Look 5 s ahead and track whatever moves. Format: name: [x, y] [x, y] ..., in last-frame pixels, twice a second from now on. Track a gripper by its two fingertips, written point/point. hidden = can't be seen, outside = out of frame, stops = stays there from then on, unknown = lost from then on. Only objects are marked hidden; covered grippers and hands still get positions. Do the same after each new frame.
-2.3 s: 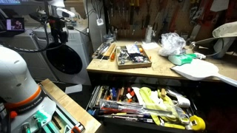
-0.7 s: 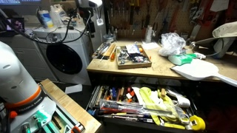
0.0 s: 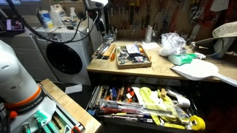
small white bottle: [118, 49] [118, 49] [118, 49] [118, 49] [118, 49] [118, 49] [118, 49] [119, 49] [119, 47] [119, 43] [119, 39]
gripper: [104, 36]/[99, 31] [106, 37]/[102, 32] [114, 42]/[113, 37] [119, 46]/[118, 42] [119, 46]/[118, 41] [119, 48]/[117, 43] [120, 49]/[119, 45] [120, 49]/[120, 48] [121, 47]/[120, 45] [121, 41]/[121, 39] [120, 39]/[120, 37]

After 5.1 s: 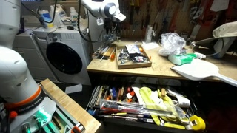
small white bottle: [118, 38] [119, 40] [120, 41] [120, 42] stops
gripper: [120, 39]/[120, 37] [121, 42]/[121, 40] [122, 43]/[122, 41] [121, 42]/[121, 39] [122, 42]/[120, 38] [122, 46]/[119, 43] [123, 50]/[121, 45] [124, 51]/[122, 45] [125, 52]/[124, 48] stops

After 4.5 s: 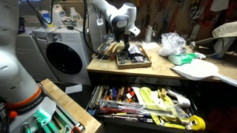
small black and silver tool: [125, 51] [125, 51] [125, 51] [124, 49] [121, 45] [118, 40] [120, 37] [125, 39] [130, 40] [130, 40] [130, 42]
gripper: [126, 51]/[126, 49] [125, 51]/[124, 48] [125, 51]/[124, 49] [124, 50]/[123, 49] [118, 46]/[117, 45] [116, 41]/[115, 40] [118, 37]/[117, 36] [125, 40]/[124, 39] [128, 42]/[127, 41] [128, 41]/[127, 40] [128, 43]/[127, 42]

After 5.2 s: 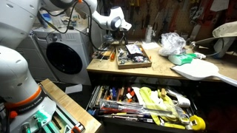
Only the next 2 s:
gripper: [127, 44]/[127, 43] [128, 44]/[127, 42] [129, 41]/[126, 36] [127, 42]/[123, 38] [123, 44]/[117, 41]

